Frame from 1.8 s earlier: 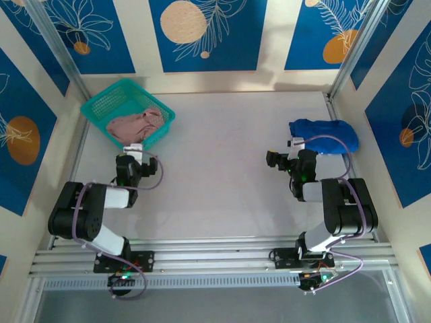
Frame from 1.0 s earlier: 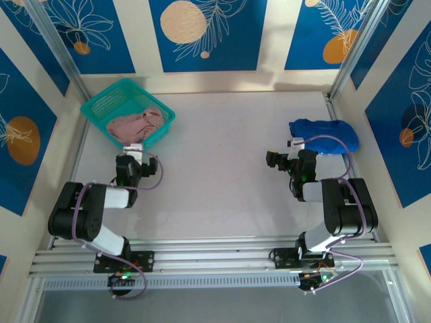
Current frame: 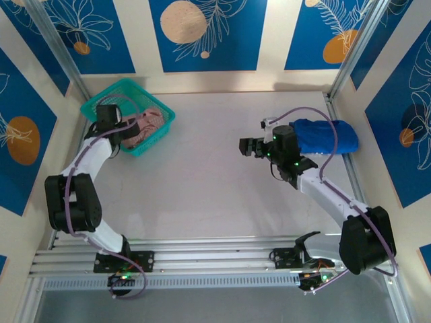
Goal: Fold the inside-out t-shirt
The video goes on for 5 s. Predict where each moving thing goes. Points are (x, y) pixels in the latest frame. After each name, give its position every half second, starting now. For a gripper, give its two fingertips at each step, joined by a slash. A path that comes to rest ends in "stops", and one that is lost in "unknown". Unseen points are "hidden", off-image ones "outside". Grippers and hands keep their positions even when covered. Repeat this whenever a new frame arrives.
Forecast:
pink t-shirt: (136, 127) (136, 127) (137, 125) (158, 61) (187, 97) (216, 133) (222, 140) stops
green plastic basket: (128, 116) (128, 116) (128, 116) (128, 116) (128, 116) (128, 116) (126, 117) (120, 121) (111, 126) (92, 126) (94, 124)
robot's left gripper: (110, 132)/(132, 125) (126, 123)/(148, 123) (141, 118)/(141, 118) (152, 36)/(153, 37) (191, 100)/(208, 104) (127, 127)/(147, 123) (104, 142)/(125, 137) (68, 143)/(90, 138) (140, 116)/(161, 119) (105, 126)/(125, 128) (107, 118)/(128, 119)
robot's right gripper: (249, 136)/(272, 135) (247, 141)/(269, 141) (247, 142)/(270, 142) (257, 133)/(281, 135) (275, 129)/(301, 132) (254, 141)/(277, 142) (248, 142)/(271, 142) (245, 144)/(268, 144) (244, 146)/(266, 146) stops

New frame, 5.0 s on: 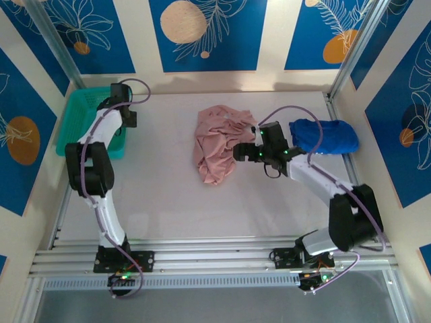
pink t-shirt: (222, 140) (222, 140) (219, 124) (216, 125) (220, 149) (228, 162) (230, 159) (231, 156) (232, 154) (233, 155) (229, 164)
robot's left gripper: (108, 118)/(129, 119) (177, 142)/(196, 143) (199, 146)/(200, 146) (150, 82)/(151, 82) (167, 105)/(184, 105) (155, 143)/(174, 142) (156, 155)/(175, 154) (176, 151)/(192, 155) (203, 163)/(216, 176) (216, 154)/(218, 155) (205, 150)/(205, 150)
robot's right gripper: (242, 147)/(263, 148) (236, 141)/(249, 143) (251, 122)/(252, 122) (287, 70)/(288, 70) (265, 83)/(277, 86) (239, 185)/(255, 183) (255, 199)/(256, 199) (251, 123)/(251, 123) (248, 113)/(248, 113) (250, 115)/(251, 115) (242, 127)/(245, 127)

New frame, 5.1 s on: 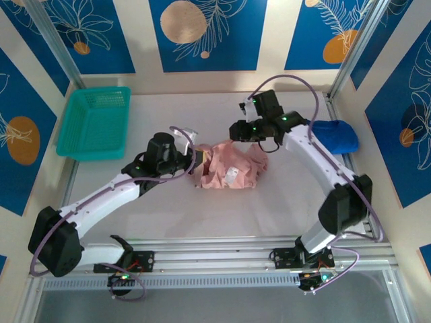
pink t-shirt: (228, 166) (225, 170) (223, 160) (222, 151) (221, 158) (221, 166) (222, 166) (222, 165) (219, 132) (224, 128) (229, 140)
robot's left gripper: (203, 151)/(203, 151) (199, 157)/(199, 157) (197, 156)/(197, 156) (183, 154)/(183, 154) (156, 142)/(156, 142) (173, 171)/(175, 171) (175, 194)/(190, 196) (189, 191)/(195, 192) (168, 151)/(168, 151) (94, 89)/(94, 89) (130, 45)/(130, 45)
robot's right gripper: (237, 130)/(244, 131) (218, 160)/(229, 158) (214, 161)/(219, 161) (249, 128)/(249, 128) (279, 110)/(279, 110) (272, 123)/(272, 123) (269, 121)/(270, 121) (270, 121)/(270, 121) (285, 117)/(285, 117) (348, 82)/(348, 82) (326, 38)/(327, 38)

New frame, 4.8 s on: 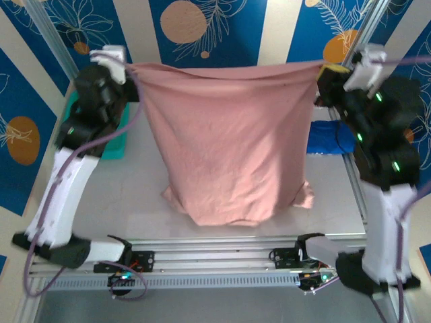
pink t-shirt: (230, 140) (227, 141) (224, 143) (222, 143) stops
robot's left gripper: (120, 68)/(120, 68) (85, 2)/(85, 2) (165, 158)/(166, 159) (196, 187)/(206, 194) (247, 195)/(250, 205) (250, 198)/(250, 198) (250, 190)/(250, 190) (238, 162)/(238, 162) (238, 159)/(238, 159) (228, 166)/(232, 169) (230, 163)/(237, 170)
robot's right gripper: (336, 62)/(336, 62) outside (303, 131)/(303, 132) (284, 161)/(294, 166) (288, 156)/(298, 161) (287, 159)/(297, 164) (282, 161)/(292, 166) (257, 175)/(265, 176) (247, 167)/(261, 166) (248, 154)/(248, 154) (248, 155)/(249, 155)

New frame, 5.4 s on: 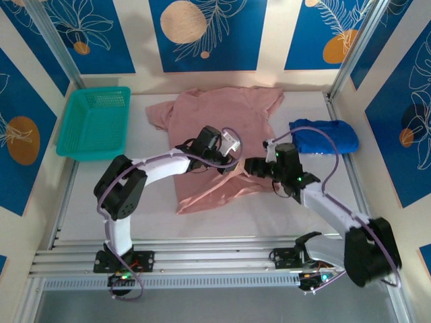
pink t-shirt: (220, 142) (218, 141) (217, 140) (223, 143) (215, 141) (210, 142) (216, 146) (223, 142) (227, 146) (229, 155) (226, 147)
robot's left gripper: (239, 162)/(239, 162) (239, 147)/(239, 147) (237, 146)/(237, 146) (249, 132)/(249, 132) (249, 116)/(249, 116) (193, 95)/(193, 95) (178, 115)/(178, 115) (181, 145)/(181, 145) (171, 150)/(185, 149) (213, 136)/(214, 136) (182, 151)/(190, 149)
robot's right gripper: (251, 158)/(262, 159) (228, 184)/(239, 179) (226, 167)/(235, 164) (221, 144)/(232, 143) (218, 144)/(233, 142) (232, 150)/(232, 150) (228, 124)/(228, 124) (234, 98)/(234, 98) (236, 111)/(236, 111) (233, 114)/(233, 114) (247, 90)/(247, 90)

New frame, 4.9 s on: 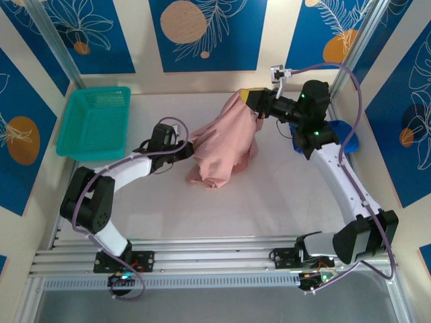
pink t-shirt: (225, 143) (228, 162) (228, 158) (223, 144) (216, 164) (213, 170) (213, 168) (212, 164) (213, 159) (209, 168) (210, 169)
robot's left gripper: (188, 148)/(192, 147) (183, 139)/(198, 139) (211, 146)/(216, 148) (173, 96)/(173, 96) (162, 162)/(167, 161) (183, 158)/(196, 163) (195, 147)/(200, 149) (187, 123)/(187, 123) (178, 106)/(178, 106) (186, 120)/(186, 120) (184, 124)/(184, 124)
robot's right gripper: (247, 85)/(247, 85) (242, 117)/(242, 117) (249, 118)/(249, 118) (273, 111)/(273, 111) (259, 154)/(259, 154) (256, 173)/(256, 173) (257, 171)/(258, 171) (266, 158)/(266, 158) (272, 151)/(272, 151) (224, 196)/(229, 191) (217, 167)/(229, 162)

